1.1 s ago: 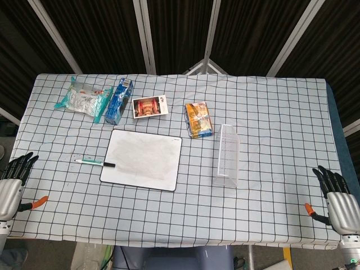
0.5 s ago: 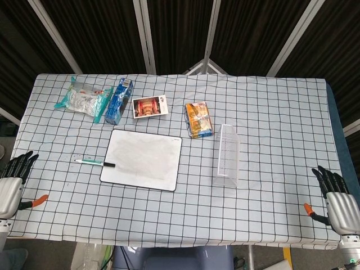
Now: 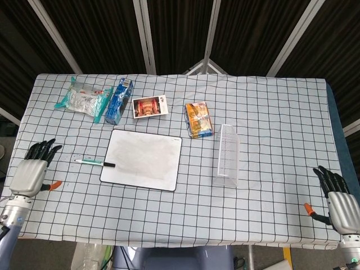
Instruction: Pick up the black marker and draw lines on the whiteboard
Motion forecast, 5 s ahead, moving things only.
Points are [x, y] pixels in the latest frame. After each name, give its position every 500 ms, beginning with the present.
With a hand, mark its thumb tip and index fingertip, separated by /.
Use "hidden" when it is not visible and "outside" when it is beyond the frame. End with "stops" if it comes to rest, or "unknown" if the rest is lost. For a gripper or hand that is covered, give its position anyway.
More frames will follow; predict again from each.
green and white marker with black cap: [95, 163] [95, 163] [95, 163] [95, 163] [101, 159] [124, 150] [151, 147] [156, 147] [159, 148] [159, 152] [160, 161]
left robot hand: [61, 182]/[62, 146] [81, 170]/[84, 153] [92, 166]/[94, 157] [97, 166]/[99, 160] [103, 163]/[103, 156] [124, 153]/[124, 147] [151, 151]/[150, 145] [155, 150]/[155, 145] [158, 151]/[158, 145] [159, 154]/[158, 149] [160, 164]/[160, 158]

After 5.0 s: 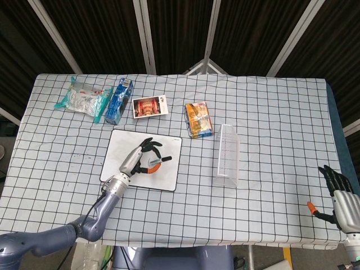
green and white marker with black cap: [160, 161] [158, 165] [156, 155] [158, 153] [161, 153] [161, 154] [159, 154] [145, 145] [127, 128] [114, 132] [94, 153]
left robot hand: [160, 164]/[160, 158] [157, 168]/[157, 162] [155, 158]/[155, 152] [158, 156]/[158, 151] [160, 156]/[161, 150] [161, 157]/[161, 151] [159, 157]/[159, 151] [146, 148]/[146, 143] [127, 130]/[126, 125] [114, 135]/[113, 129] [94, 156]/[95, 146]

